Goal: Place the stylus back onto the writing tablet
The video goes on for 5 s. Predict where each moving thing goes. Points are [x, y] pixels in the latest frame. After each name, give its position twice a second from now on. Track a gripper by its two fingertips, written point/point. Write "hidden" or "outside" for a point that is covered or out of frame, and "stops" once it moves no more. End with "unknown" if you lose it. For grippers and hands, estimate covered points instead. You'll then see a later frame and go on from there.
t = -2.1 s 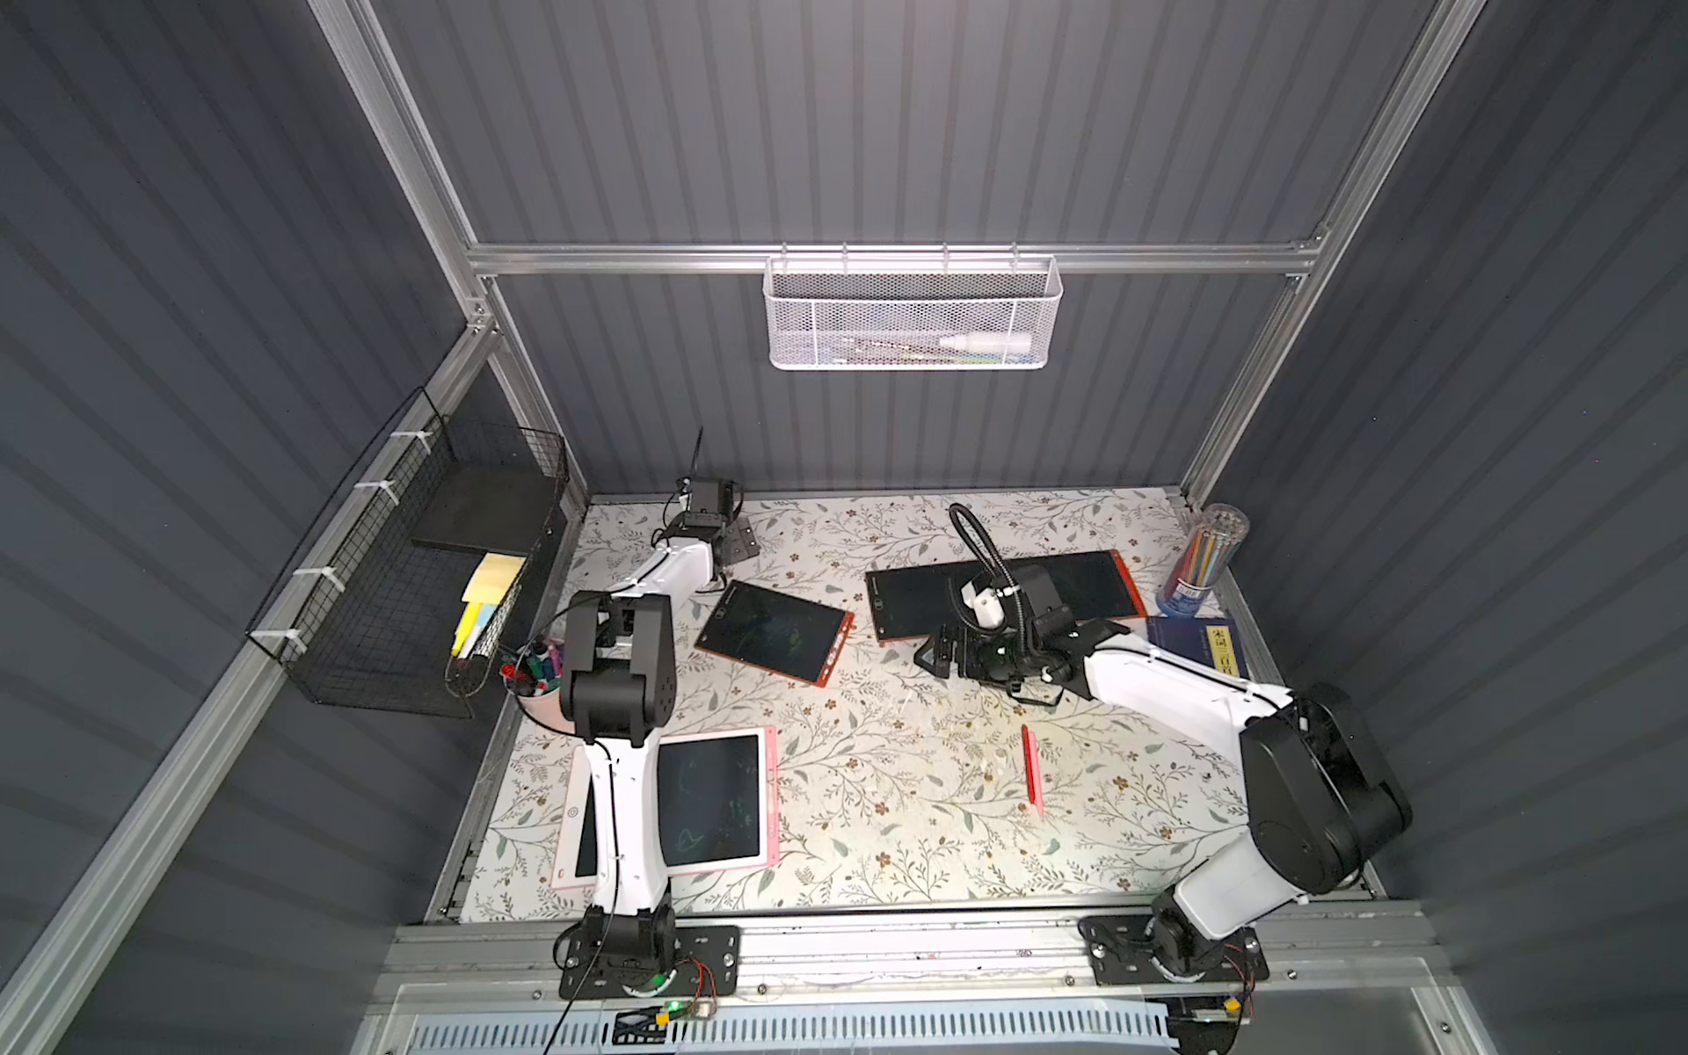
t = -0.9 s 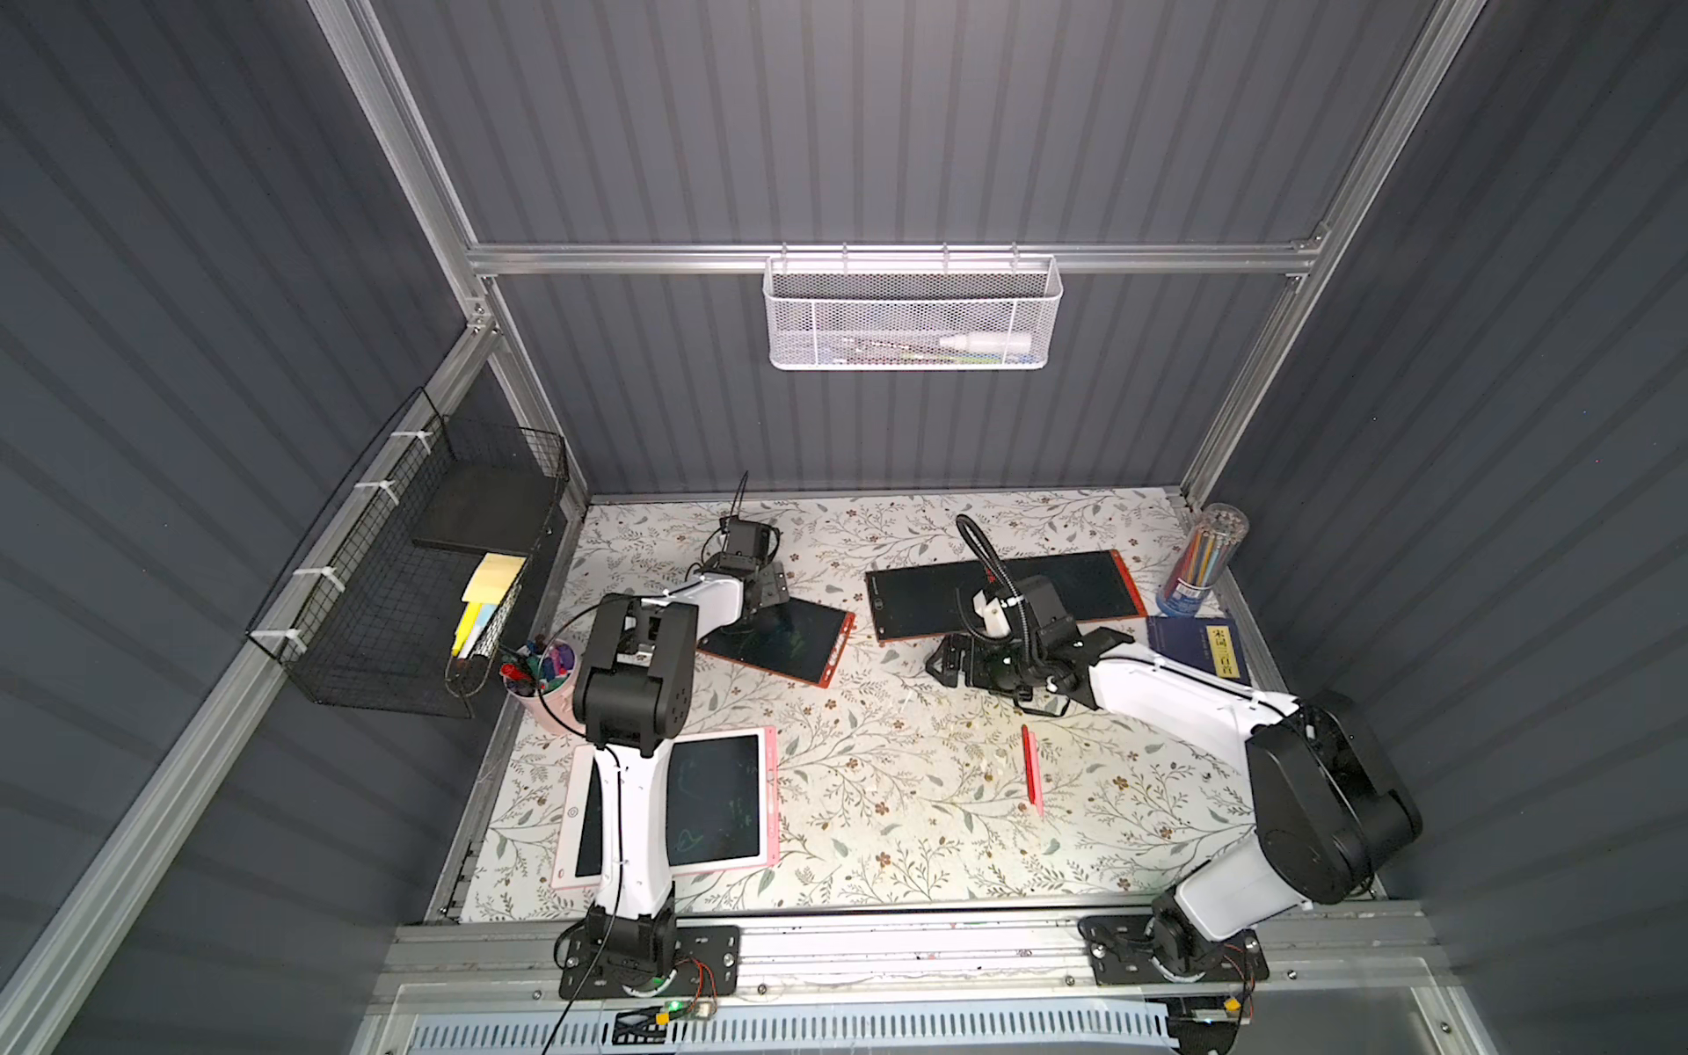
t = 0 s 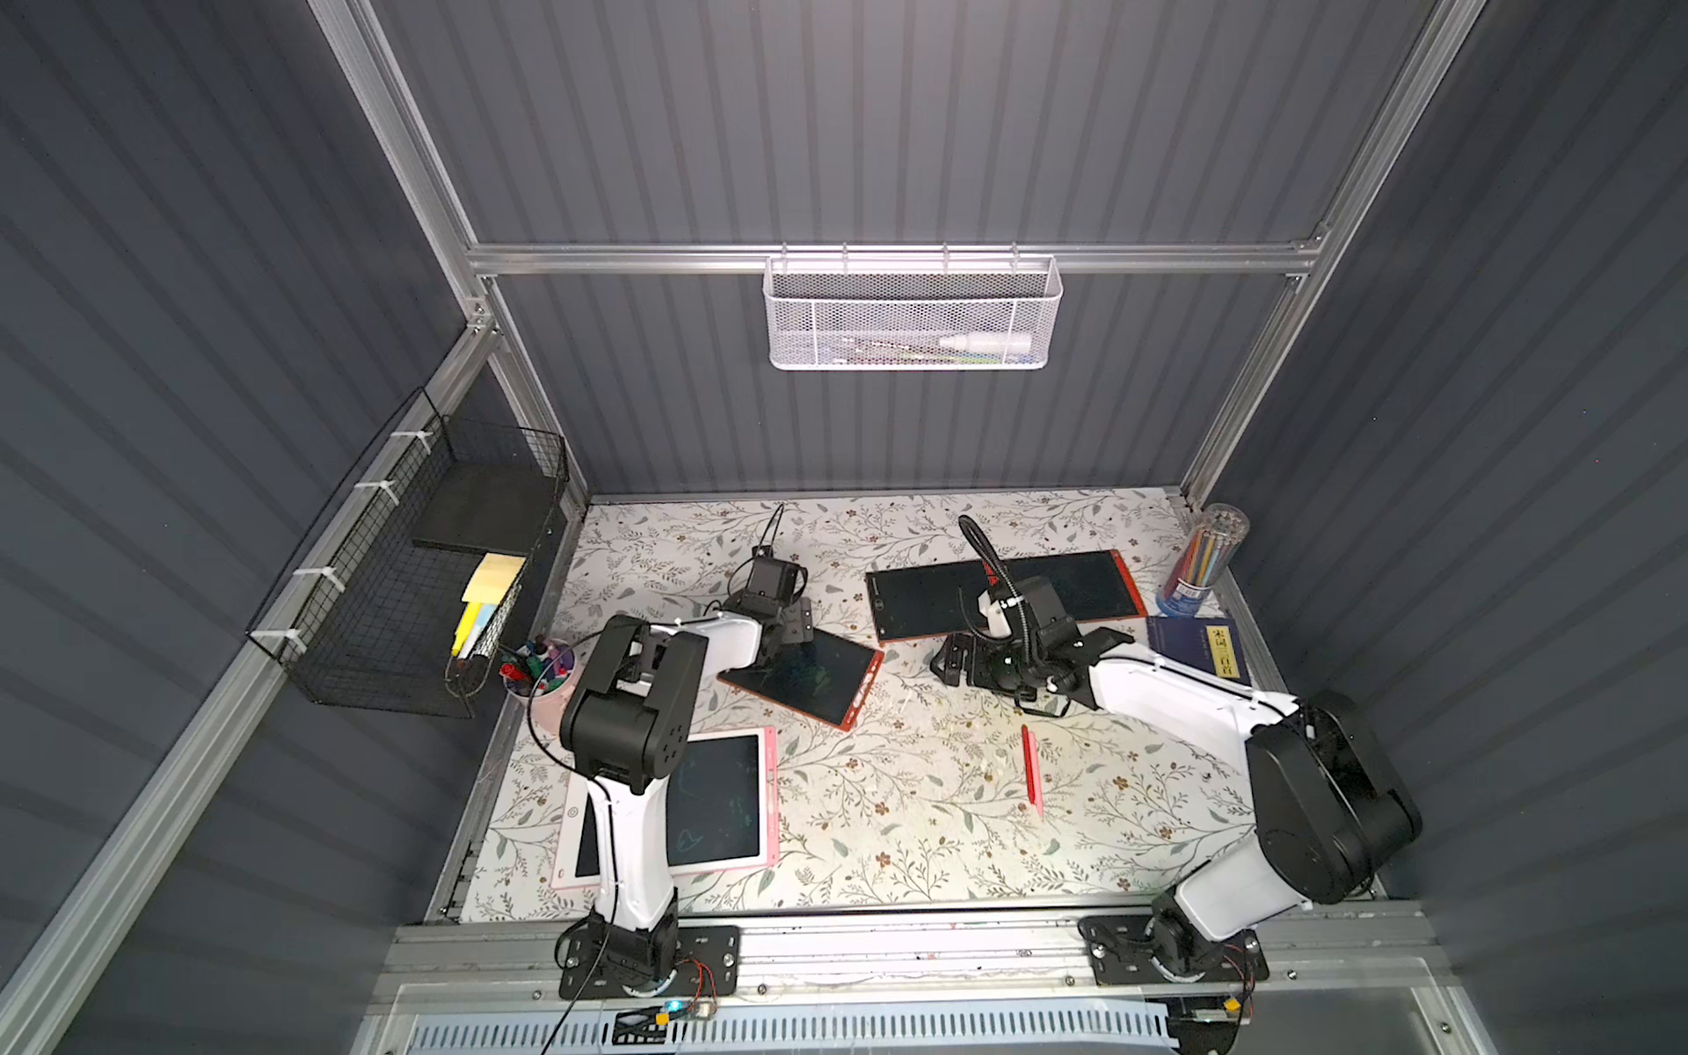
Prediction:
black writing tablet with red edge: [805, 675] [831, 693] [862, 709] [891, 727] [897, 728] stops
left gripper: [789, 651]/[812, 638] [813, 667]/[830, 645] [839, 694]/[852, 673] [863, 718]/[874, 692] [868, 727]/[878, 703] [870, 743]/[882, 719] [900, 694]/[903, 668] [914, 683]/[924, 654] stops
right gripper: [947, 686]/[928, 665] [949, 690]/[931, 669] [952, 699]/[934, 678] [963, 708]/[947, 687] [959, 699]/[941, 680] [959, 694]/[943, 676] [983, 719]/[972, 698] [1008, 757]/[995, 740] [1011, 763]/[997, 747] [1006, 761]/[990, 746] [1001, 759]/[982, 746]

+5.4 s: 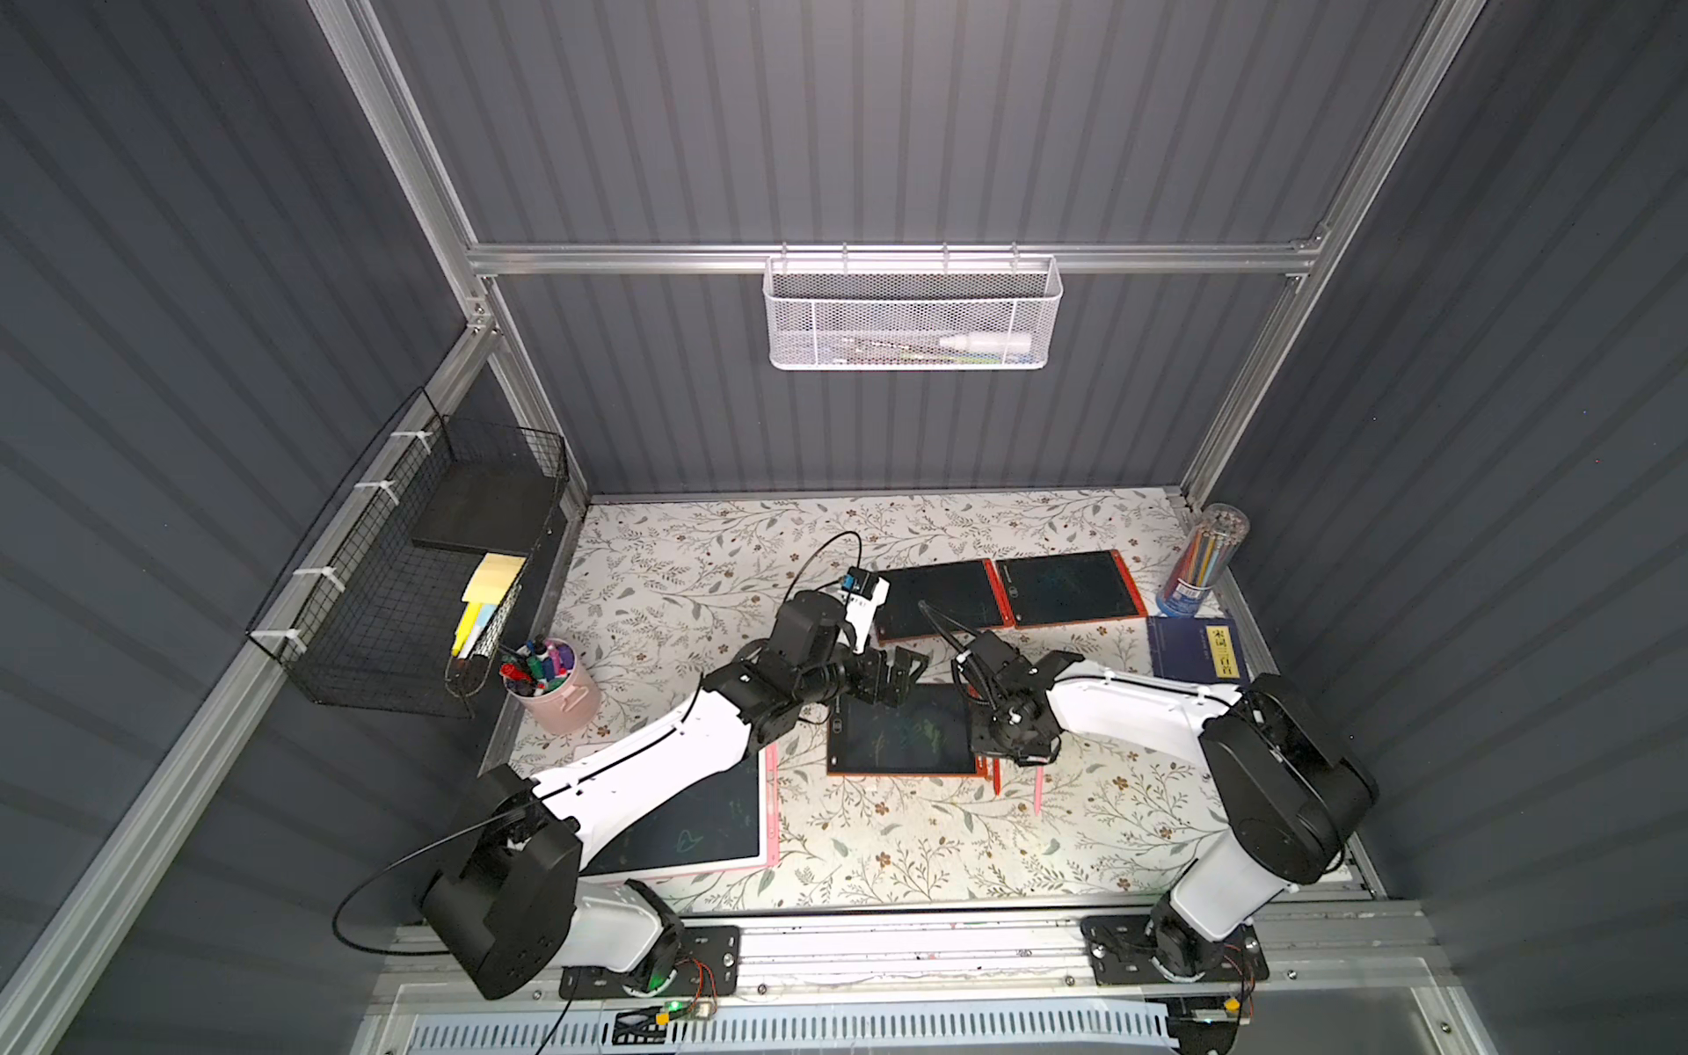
black writing tablet with red edge: [907, 728] [907, 728] [907, 728] [907, 728] [883, 728] [865, 738] stops
left gripper: [905, 696]/[928, 659] [902, 697]/[927, 658] [899, 698]/[925, 658] [897, 699]/[923, 657] [899, 691]/[920, 649] [902, 683]/[926, 641] [907, 695]/[933, 655] [912, 707]/[940, 669] [931, 725]/[957, 691] [971, 750]/[990, 726] [1010, 775]/[1023, 760]
right gripper: [997, 757]/[976, 746] [992, 753]/[971, 743] [986, 750]/[967, 739] [981, 746]/[963, 736] [968, 746]/[949, 733] [965, 754]/[944, 741] [977, 761]/[956, 748] [988, 769]/[969, 755] [1016, 780]/[992, 758] [1068, 799]/[1031, 755] [1121, 818]/[1071, 752]

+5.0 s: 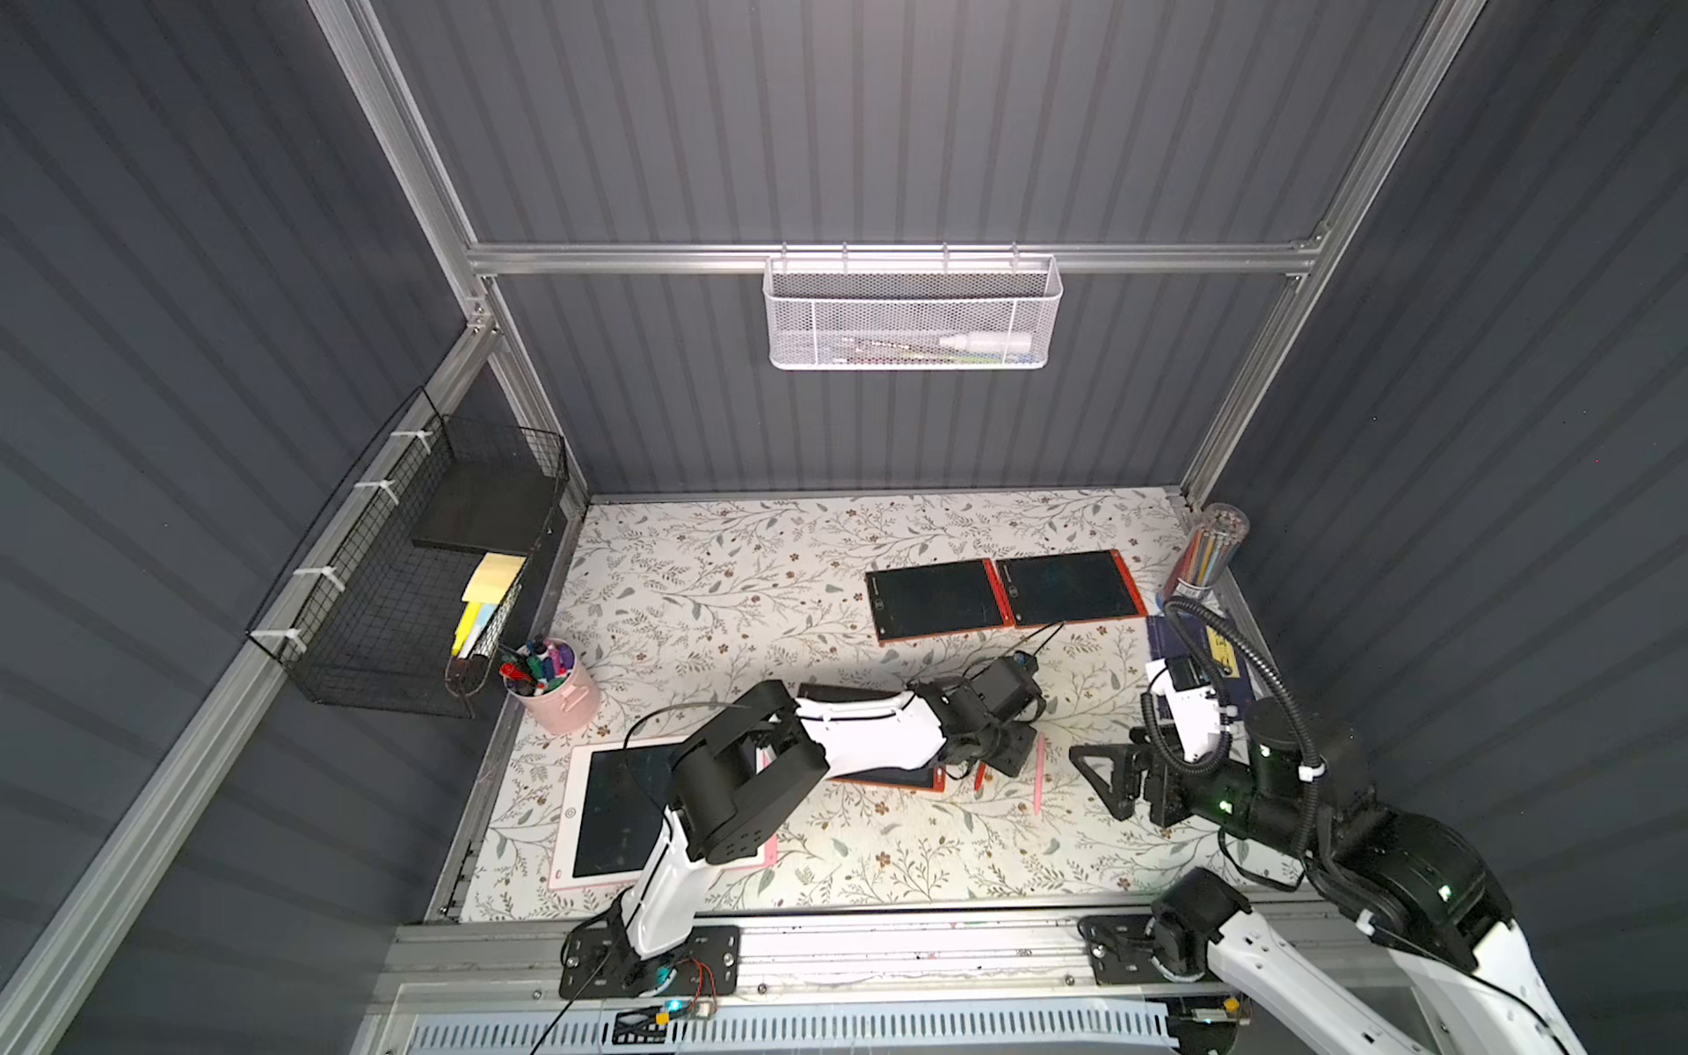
left gripper: [1010, 775]/[1023, 760] [1003, 774]/[1019, 761] [996, 773]/[1015, 763] [992, 773]/[1013, 769] [994, 773]/[1013, 773] [987, 765]/[1005, 768] [967, 744]/[985, 746] [952, 740]/[971, 742] stops

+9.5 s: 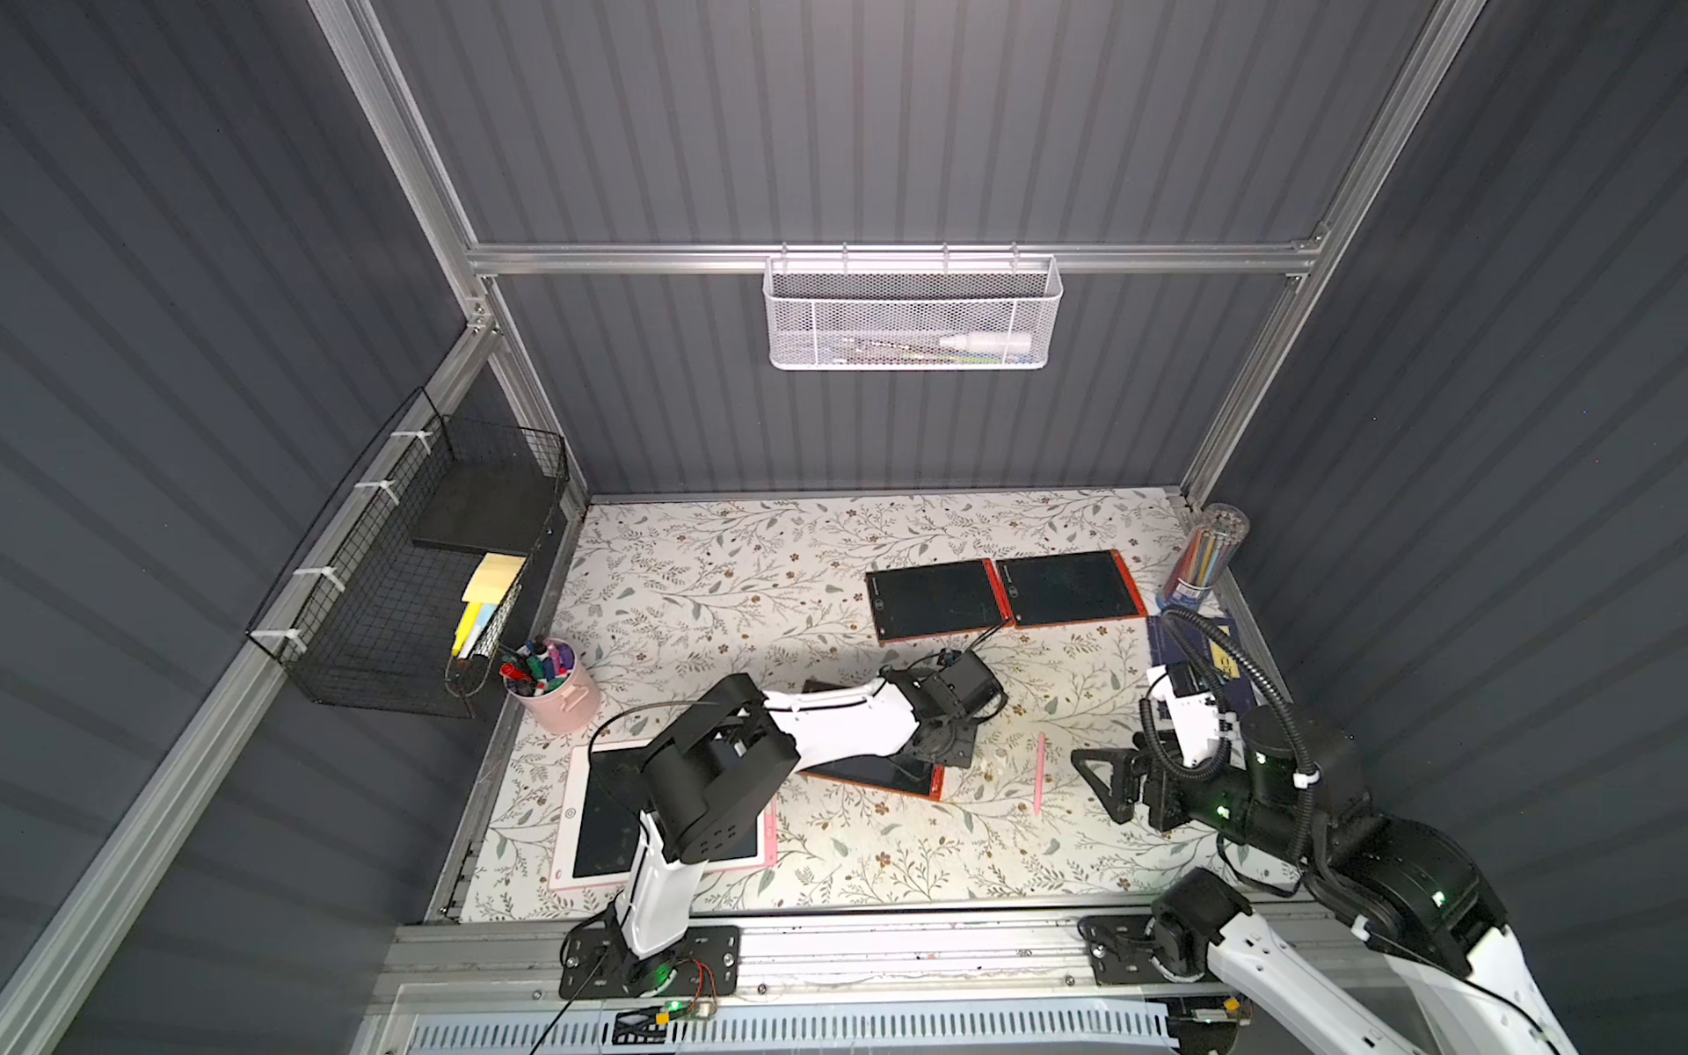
left gripper: [944, 762]/[965, 768] [938, 758]/[959, 762] [934, 750]/[954, 752] [934, 726]/[953, 729] [931, 717]/[949, 720] [920, 733]/[939, 738] [913, 744]/[931, 752] [916, 749]/[934, 755] stops

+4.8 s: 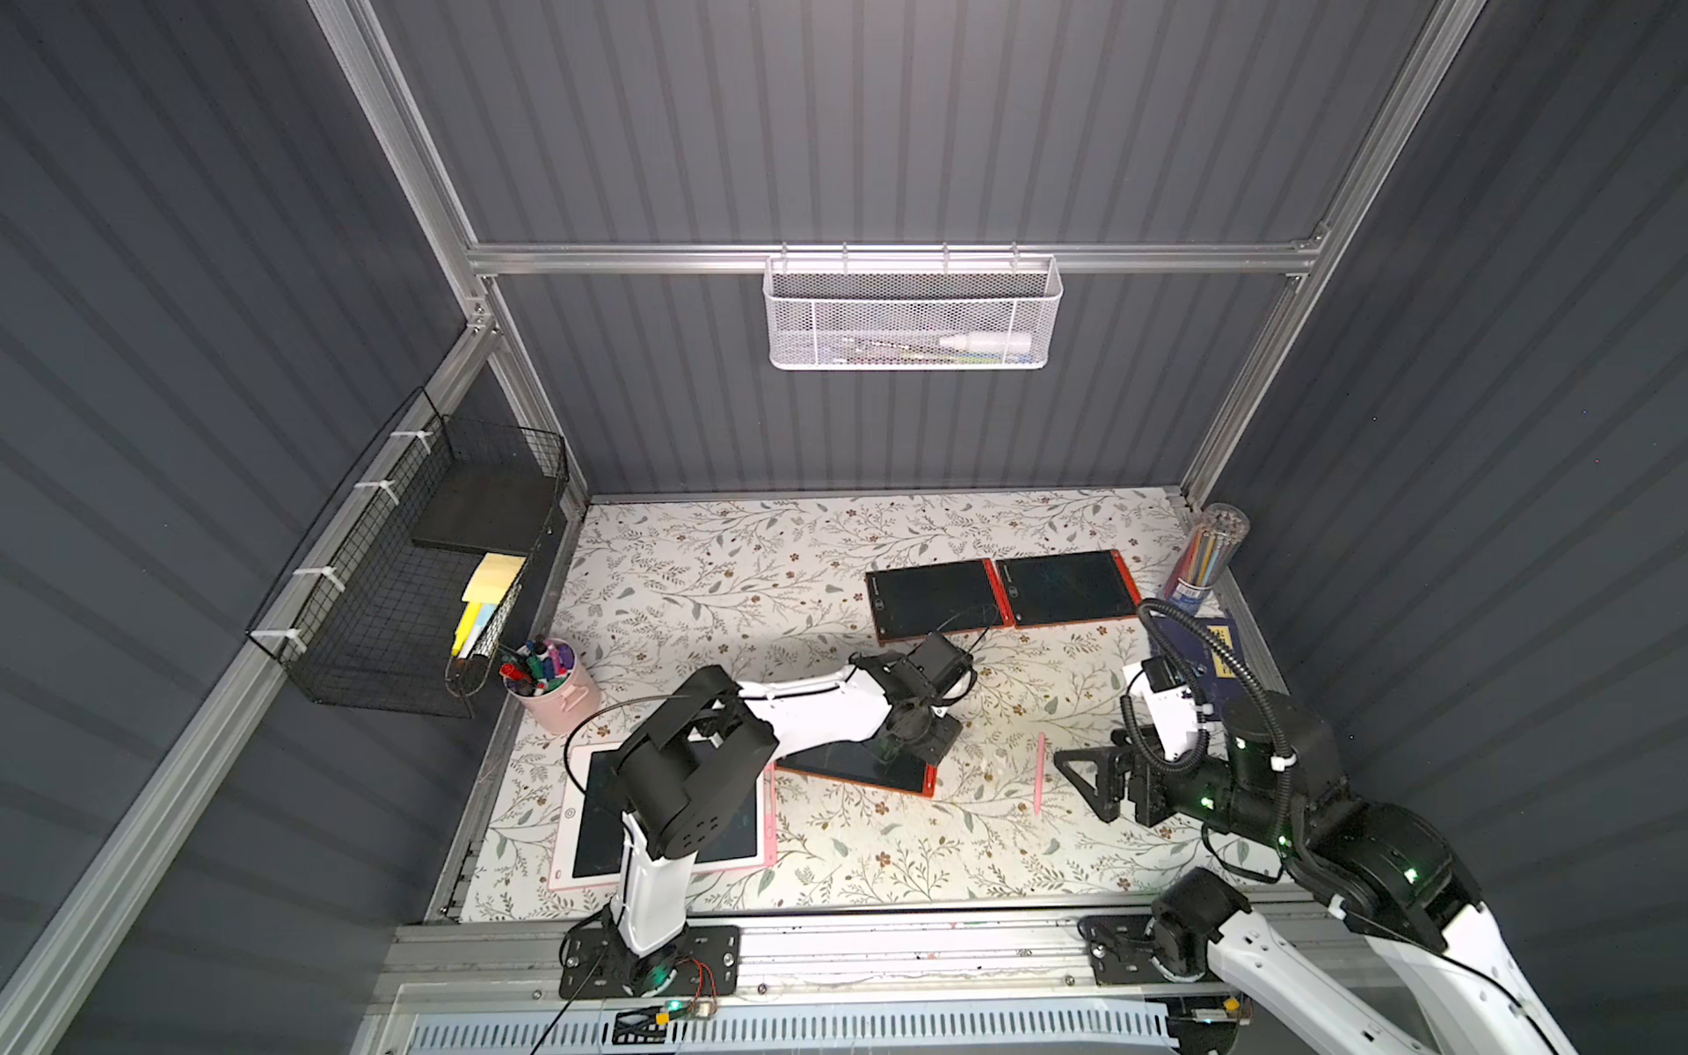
black writing tablet with red edge: [860, 738] [860, 738] [860, 738] [860, 738] [860, 738] [860, 738] [860, 738] [860, 738] [860, 734] [857, 719] [847, 706]
red stylus: [934, 749] [934, 749] [934, 749] [934, 749] [934, 749] [934, 749] [934, 749] [934, 749] [934, 742] [931, 721] [921, 705]
left gripper: [918, 754]/[936, 762] [921, 759]/[939, 767] [925, 763]/[944, 771] [928, 760]/[949, 768] [923, 738]/[942, 743] [882, 710]/[901, 707] [833, 658]/[833, 615] [804, 634]/[801, 591] stops
right gripper: [1105, 820]/[1052, 754] [1105, 820]/[1052, 754] [1105, 820]/[1052, 754] [1105, 820]/[1052, 754] [1099, 816]/[1048, 752] [1046, 789]/[1008, 738] [963, 819]/[937, 776] [912, 846]/[889, 799] [884, 824]/[862, 781] [872, 796]/[848, 760] [866, 776]/[841, 741]

